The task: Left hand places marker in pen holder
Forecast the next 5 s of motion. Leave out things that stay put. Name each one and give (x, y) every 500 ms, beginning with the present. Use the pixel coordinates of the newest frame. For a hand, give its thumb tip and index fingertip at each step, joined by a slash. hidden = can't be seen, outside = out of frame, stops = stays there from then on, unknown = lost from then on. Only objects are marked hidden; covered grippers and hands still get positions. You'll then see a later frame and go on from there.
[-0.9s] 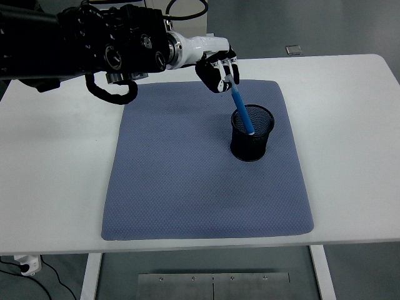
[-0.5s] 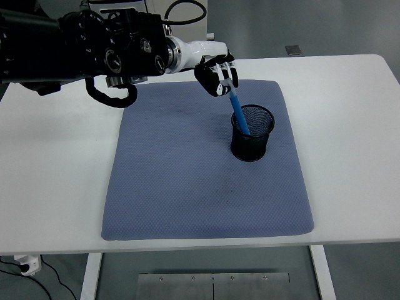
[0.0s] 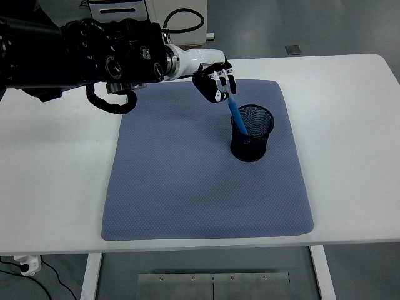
blue marker: (236, 115) (236, 116) (239, 117) (251, 122) (246, 124) (251, 123) stops
black and white robot hand: (227, 96)/(234, 92) (226, 96)/(234, 92) (224, 100)/(235, 86) (220, 113)/(240, 62) (222, 107)/(241, 54) (222, 89)/(238, 33) (206, 62)/(210, 7) (181, 48)/(170, 6) (152, 40)/(141, 9) (134, 40)/(123, 20) (122, 59)/(105, 47)

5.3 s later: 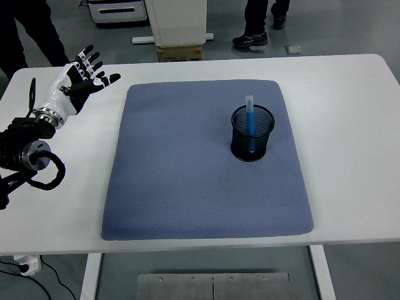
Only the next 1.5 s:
black and white robot hand: (119, 76)/(102, 64) (124, 88)/(108, 76) (133, 96)/(120, 85) (140, 99)/(127, 89)

